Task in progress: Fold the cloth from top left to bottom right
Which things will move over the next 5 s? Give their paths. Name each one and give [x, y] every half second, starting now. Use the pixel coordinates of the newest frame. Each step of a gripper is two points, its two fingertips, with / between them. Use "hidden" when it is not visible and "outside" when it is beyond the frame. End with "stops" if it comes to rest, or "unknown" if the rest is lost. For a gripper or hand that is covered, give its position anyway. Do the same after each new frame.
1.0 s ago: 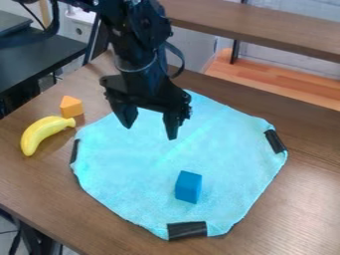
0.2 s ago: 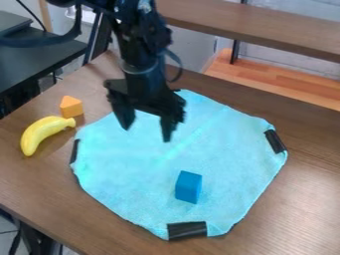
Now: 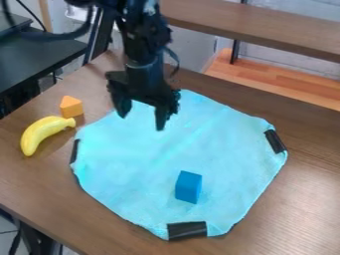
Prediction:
light blue cloth with black taped corners: [177, 161] [177, 161] [177, 161] [177, 161] [177, 161] [177, 161] [177, 161] [177, 160] [176, 160] [175, 161] [176, 169]
black robot gripper: [123, 118]/[160, 130] [129, 104]/[162, 118] [139, 97]/[169, 109] [150, 95]/[178, 105] [157, 94]/[184, 104] [157, 92]/[182, 102] [158, 93]/[182, 103] [167, 96]/[180, 101] [169, 97]/[177, 100] [171, 101]/[177, 103] [180, 122]/[187, 124]

